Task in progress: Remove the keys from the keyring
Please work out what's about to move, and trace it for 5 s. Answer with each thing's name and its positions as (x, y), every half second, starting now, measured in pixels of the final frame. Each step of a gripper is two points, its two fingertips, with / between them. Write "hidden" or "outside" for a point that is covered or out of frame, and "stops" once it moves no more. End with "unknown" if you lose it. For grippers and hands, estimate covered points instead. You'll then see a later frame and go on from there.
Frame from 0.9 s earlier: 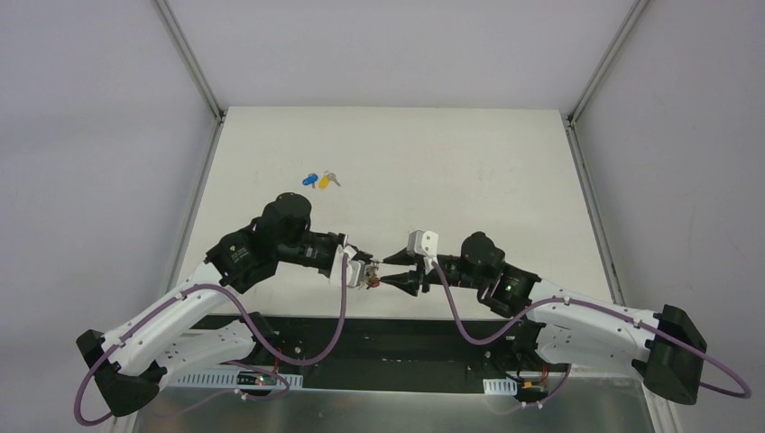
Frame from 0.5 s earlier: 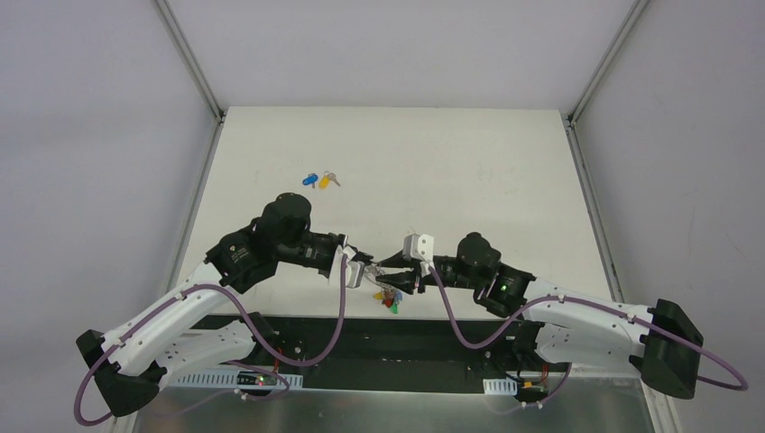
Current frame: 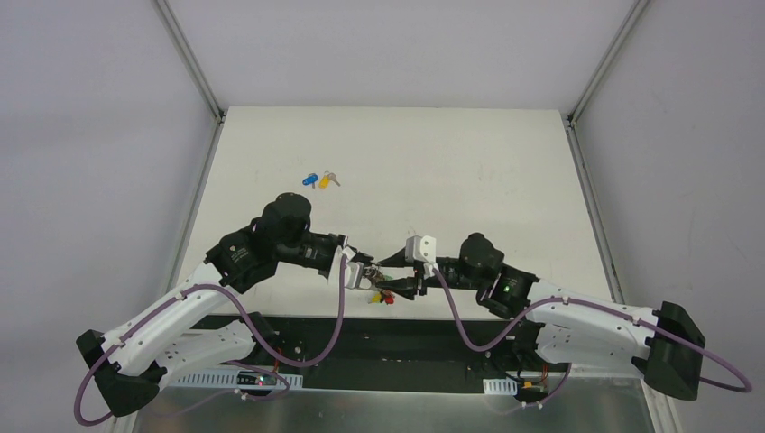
robot's right gripper: (375, 284)/(377, 266) (380, 285)/(382, 262) (384, 284)/(385, 260) (387, 271)/(388, 256) (377, 282)/(376, 267) (374, 283)/(372, 271) (373, 281)/(373, 279) (373, 274)/(373, 274) (388, 239)/(388, 239) (384, 262)/(386, 253) (375, 281)/(376, 268)

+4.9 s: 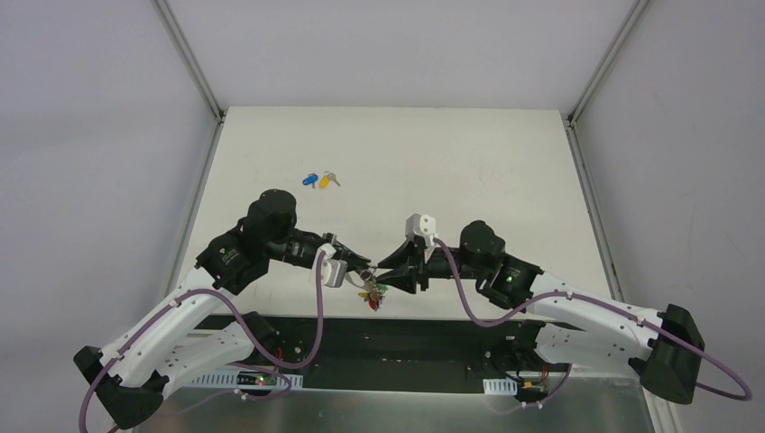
metal keyring with colorful keys: (368, 288) (376, 289) (372, 291) (371, 294) (372, 297) (389, 286) (414, 258) (440, 227) (435, 197) (411, 165) (375, 142)
black-headed key: (368, 266) hidden hidden (368, 268) (368, 266) (367, 260) hidden hidden hidden (316, 205) (316, 205)
robot's left gripper: (371, 265)/(371, 265) (371, 267)/(371, 267) (371, 267)/(371, 267) (371, 268)/(371, 268) (371, 268)/(371, 268) (369, 258)/(369, 258) (379, 247)/(379, 247) (331, 190)/(332, 190) (307, 192)/(327, 192) (298, 169)/(327, 168) (295, 164)/(324, 156)
robot's right gripper: (376, 279)/(377, 267) (368, 282)/(369, 267) (369, 289)/(369, 272) (372, 292)/(371, 279) (373, 285)/(373, 285) (386, 261)/(386, 261) (417, 232)/(417, 232) (455, 197)/(455, 197) (445, 162)/(445, 162) (412, 118)/(417, 120) (432, 105)/(454, 121)

